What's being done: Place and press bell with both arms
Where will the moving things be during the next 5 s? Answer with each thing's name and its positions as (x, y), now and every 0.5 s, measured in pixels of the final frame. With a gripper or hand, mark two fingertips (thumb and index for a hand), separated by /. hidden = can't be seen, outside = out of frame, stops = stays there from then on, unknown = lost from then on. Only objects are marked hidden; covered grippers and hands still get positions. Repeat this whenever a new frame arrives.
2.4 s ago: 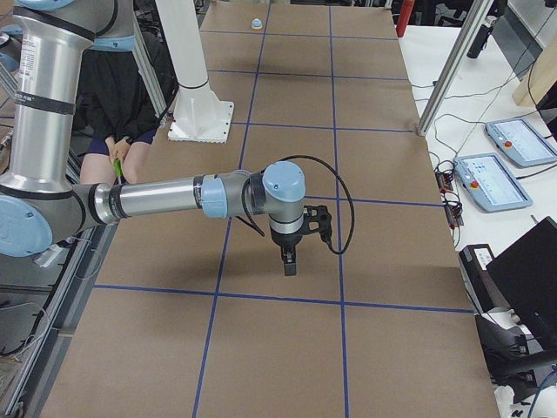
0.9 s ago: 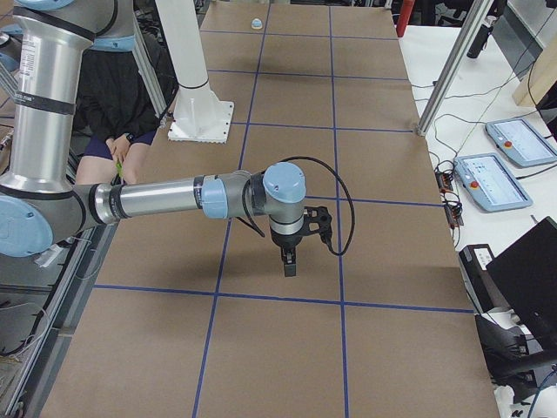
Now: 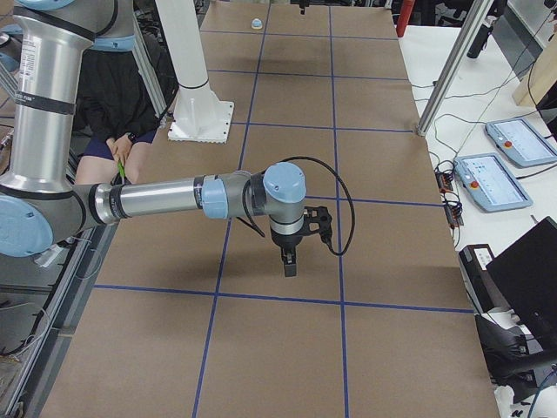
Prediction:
small blue and white bell: (257, 24) (257, 24) (257, 24) (257, 24) (257, 24) (257, 24) (257, 24) (257, 24) (261, 25) (269, 29) (284, 41)
robot's left gripper: (301, 13)/(297, 20) (281, 19)/(276, 26) (263, 20)/(258, 26) (257, 21)/(252, 27) (256, 23)/(251, 29) (256, 25)/(251, 31) (255, 26)/(251, 32) (254, 27)/(251, 32) (257, 27)/(253, 32) (267, 31)/(263, 36) (287, 39)/(284, 44)

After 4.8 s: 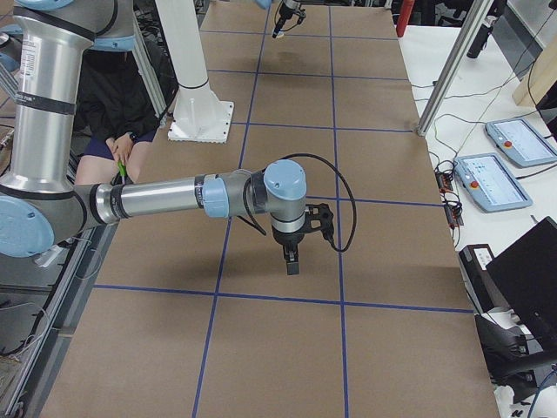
small blue and white bell: (278, 33) (294, 56) (309, 78) (323, 100) (324, 114) (325, 121) (326, 123) (326, 123) hidden hidden (326, 123)
robot's left gripper: (280, 37)/(277, 42) (299, 43)/(298, 49) (311, 70)/(311, 77) (320, 99)/(322, 108) (321, 115)/(323, 124) (321, 118)/(323, 127) (325, 112)/(327, 125) (338, 81)/(340, 93) (338, 46)/(337, 55) (334, 12)/(329, 21) outside
robot's right gripper: (290, 241)/(294, 270) (291, 233)/(296, 261) (302, 220)/(310, 248) (305, 216)/(314, 243) (307, 213)/(316, 240) (307, 213)/(316, 240) (308, 212)/(318, 238) (322, 191)/(333, 216) (334, 156)/(345, 177) (336, 121)/(344, 139) (333, 99)/(337, 114)

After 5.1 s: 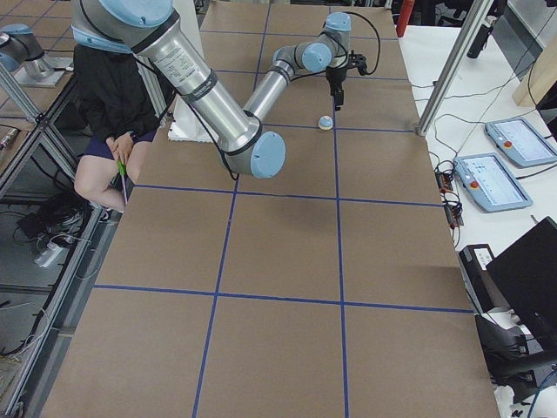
hand on the left: (117, 152)/(118, 161) (120, 153)/(119, 162) (123, 154)/(120, 163) (117, 141)/(116, 147) (91, 97)/(98, 96) (87, 66)/(89, 62) (90, 50)/(85, 45) outside outside outside outside
hand on the right: (116, 153)/(121, 164) (118, 118)/(123, 123) (121, 83)/(126, 82) (120, 78)/(125, 77) (112, 139)/(118, 149) (110, 156)/(116, 169) (110, 156)/(117, 169) (110, 156)/(117, 169) (110, 156)/(117, 169) (110, 156)/(117, 169) outside
robot's right gripper: (333, 96)/(337, 111) (333, 102)/(336, 110) (326, 112)/(326, 112) (327, 114)/(327, 114) (326, 115)/(326, 115) (325, 117)/(325, 117) (325, 116)/(325, 116) (332, 106)/(332, 107) (342, 100)/(344, 111) (354, 123)/(360, 140) (345, 166)/(354, 187)

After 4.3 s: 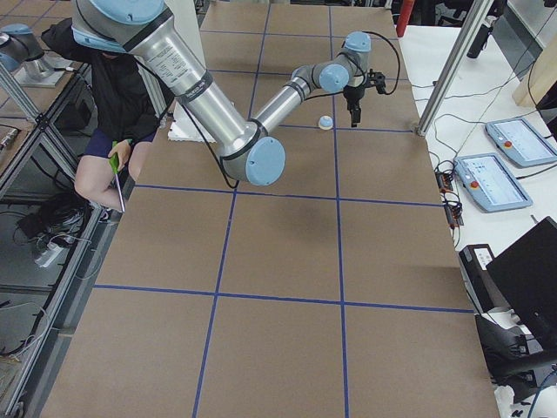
robot's right gripper: (349, 110)/(353, 126) (352, 145)/(361, 164) (327, 203)/(338, 228) (296, 242)/(305, 269) stops

